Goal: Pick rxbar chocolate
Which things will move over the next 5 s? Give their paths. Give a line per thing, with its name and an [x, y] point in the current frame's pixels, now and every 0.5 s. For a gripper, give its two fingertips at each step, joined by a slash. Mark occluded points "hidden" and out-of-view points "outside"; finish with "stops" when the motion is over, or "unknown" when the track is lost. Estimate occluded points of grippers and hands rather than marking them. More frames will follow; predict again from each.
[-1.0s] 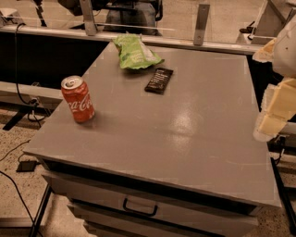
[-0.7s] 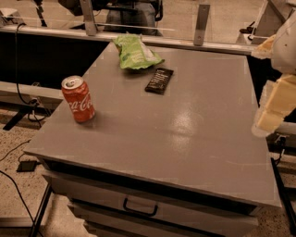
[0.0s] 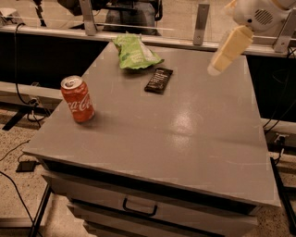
black RXBAR chocolate bar: [159, 81] [159, 81] [159, 81] [159, 81] [159, 81] [159, 81] [159, 81] [157, 81] [155, 82] stops
robot gripper: [213, 72]/[224, 10] [194, 67]/[210, 21] [183, 70]/[201, 30] [178, 76]/[193, 39] [172, 82]/[185, 47] [167, 88]/[179, 53] [162, 94]/[172, 59] [160, 94]/[166, 65] [158, 93]/[161, 70] [157, 91]/[158, 74] [156, 90]/[158, 75]

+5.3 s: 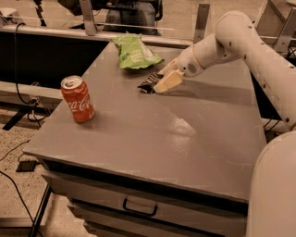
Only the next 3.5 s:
black RXBAR chocolate bar: [153, 83] [150, 82] [146, 82] [146, 79] [151, 69] [153, 64] [153, 56] [152, 49]
robot gripper: [156, 90]/[158, 75] [158, 83]/[159, 73] [160, 77]/[159, 71] [161, 69]/[160, 66] [160, 56]/[159, 53] [161, 50]/[160, 47] [162, 41]/[160, 37] [162, 33]/[160, 30]

